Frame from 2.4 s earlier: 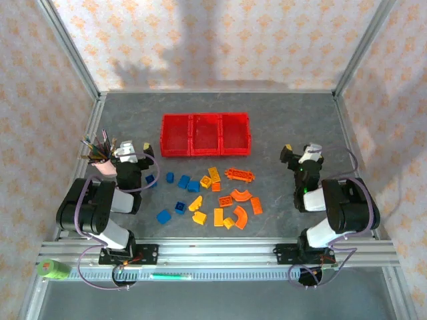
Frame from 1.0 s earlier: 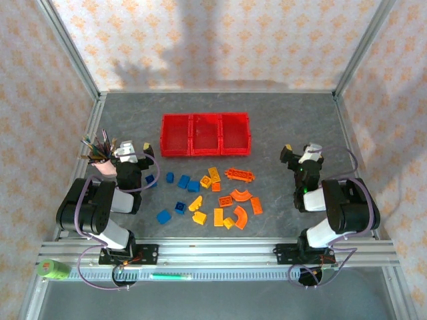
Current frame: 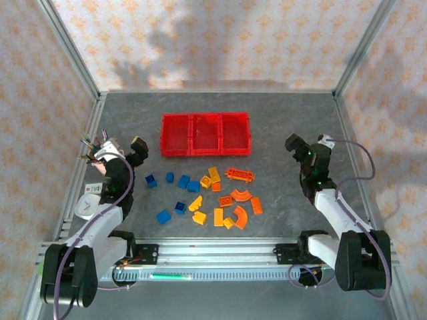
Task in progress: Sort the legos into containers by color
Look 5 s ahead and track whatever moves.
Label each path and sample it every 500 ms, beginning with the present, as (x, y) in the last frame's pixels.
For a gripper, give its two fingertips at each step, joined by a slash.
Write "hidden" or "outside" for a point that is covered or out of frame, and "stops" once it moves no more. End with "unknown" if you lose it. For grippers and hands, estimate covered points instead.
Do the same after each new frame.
yellow square brick: (206, 182) (206, 182) (206, 182) hidden hidden hidden hidden hidden hidden hidden (179, 128)
left gripper: (136, 137)/(145, 143) (162, 147)/(168, 154) (196, 152)/(198, 162) (209, 172)/(208, 183) (209, 176)/(208, 186) (208, 177)/(207, 186) (206, 174)/(205, 182) (191, 149)/(192, 156) (181, 125)/(182, 133) (182, 123)/(184, 132) (196, 135)/(197, 146)
right gripper: (294, 134)/(286, 141) (265, 143)/(261, 152) (244, 158)/(241, 167) (237, 166)/(235, 176) (236, 168)/(234, 178) (235, 168)/(233, 178) (233, 165)/(231, 175) (219, 154)/(218, 164) (214, 145)/(212, 155) (215, 144)/(213, 154) (228, 153)/(226, 163)

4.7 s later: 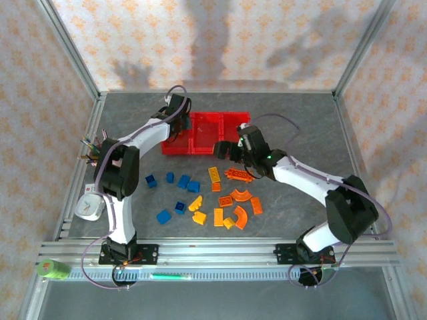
yellow rectangular brick: (214, 175) (214, 175) (214, 175) (214, 175) hidden hidden hidden hidden hidden hidden (174, 139)
left gripper: (183, 123)/(185, 131) (203, 141)/(204, 153) (216, 167)/(215, 177) (217, 170)/(216, 179) (217, 171)/(216, 179) (212, 165)/(212, 172) (195, 146)/(195, 153) (182, 135)/(183, 142) (181, 135)/(182, 143) (187, 149)/(187, 160) (194, 166)/(193, 178)
right gripper: (216, 143)/(213, 153) (234, 157)/(232, 167) (236, 167)/(234, 178) (236, 168)/(234, 179) (237, 168)/(235, 178) (234, 164)/(232, 175) (223, 157)/(222, 167) (216, 151)/(214, 161) (216, 149)/(214, 159) (220, 159)/(219, 170) (223, 170)/(223, 181)

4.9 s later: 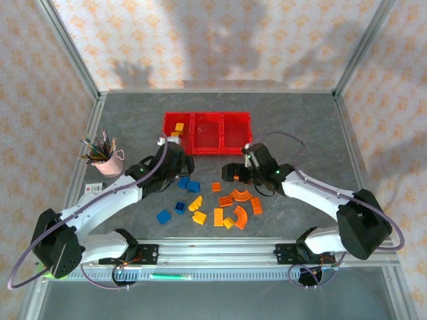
yellow curved brick: (195, 203) (195, 203) (195, 203) (195, 205) (193, 201) (189, 178) (186, 159) (182, 140) stops
left gripper: (191, 160)/(191, 172) (206, 188)/(204, 200) (204, 197)/(201, 208) (198, 200)/(196, 208) (197, 196)/(196, 203) (194, 172)/(193, 180) (189, 150)/(188, 159) (184, 129)/(184, 137) (191, 149)/(191, 159) (199, 172)/(198, 185) (205, 199)/(203, 211)
right gripper: (223, 167)/(222, 177) (225, 183)/(224, 193) (224, 183)/(223, 194) (224, 183)/(223, 194) (223, 181)/(222, 191) (217, 168)/(216, 179) (216, 159)/(214, 170) (214, 151)/(212, 161) (216, 163)/(214, 174) (218, 178)/(217, 189) (221, 189)/(221, 200)

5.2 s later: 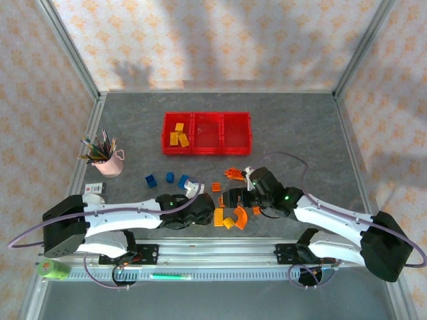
left gripper: (207, 211)/(205, 223) (205, 216)/(203, 226) (204, 217)/(203, 225) (197, 195)/(196, 203) (180, 143)/(180, 151) (183, 126)/(183, 134) (185, 123)/(185, 133) (200, 156)/(199, 168) (216, 192)/(214, 206) (224, 208)/(221, 221) (224, 212)/(221, 224)
right gripper: (223, 193)/(223, 203) (223, 193)/(223, 203) (222, 191)/(223, 203) (219, 181)/(219, 193) (214, 160)/(213, 171) (211, 154)/(210, 164) (211, 153)/(210, 163) (220, 167)/(219, 178) (228, 182)/(228, 193) (232, 186)/(232, 197) (235, 185)/(234, 195)

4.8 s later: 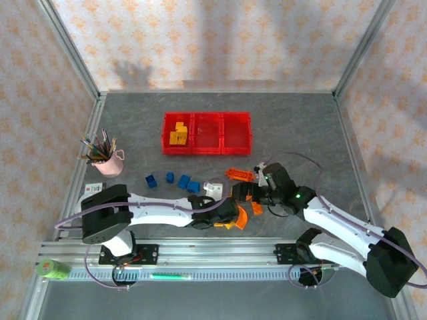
yellow rectangular brick: (218, 217) (218, 217) (218, 217) (217, 218) (215, 215) hidden hidden hidden hidden (173, 131) (173, 131)
left gripper: (225, 211)/(222, 223) (222, 213)/(220, 224) (221, 215)/(219, 223) (220, 215)/(219, 223) (218, 212)/(217, 220) (200, 163)/(199, 171) (182, 132)/(183, 140) (190, 144)/(189, 154) (206, 169)/(204, 181) (222, 194)/(218, 209) (227, 207)/(223, 220)
right gripper: (233, 186)/(232, 197) (237, 183)/(236, 194) (236, 183)/(235, 193) (236, 183)/(235, 193) (234, 179)/(233, 190) (224, 160)/(223, 171) (216, 150)/(215, 161) (221, 156)/(219, 167) (229, 167)/(227, 177) (237, 177)/(235, 188) (240, 181)/(238, 192)

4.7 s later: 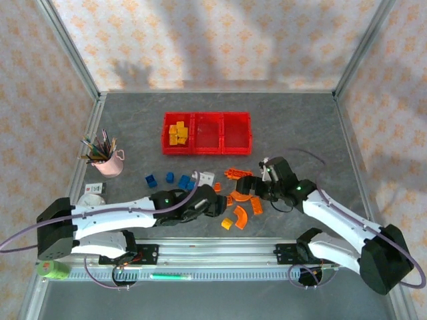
yellow square brick: (227, 223) hidden hidden hidden hidden hidden hidden hidden (173, 136) stops
left gripper: (225, 199)/(221, 214) (228, 211)/(224, 223) (230, 223)/(228, 232) (224, 215)/(222, 223) (202, 180)/(201, 188) (184, 139)/(183, 147) (180, 130)/(180, 138) (189, 132)/(189, 144) (188, 164)/(189, 176) (185, 173)/(187, 184) (185, 172)/(187, 184)
right gripper: (238, 179)/(236, 190) (241, 182)/(238, 192) (243, 184)/(241, 195) (241, 180)/(238, 191) (231, 165)/(229, 176) (221, 152)/(219, 163) (218, 148)/(217, 159) (216, 155)/(216, 167) (209, 173)/(211, 185) (208, 181)/(210, 193) (212, 184)/(212, 192)

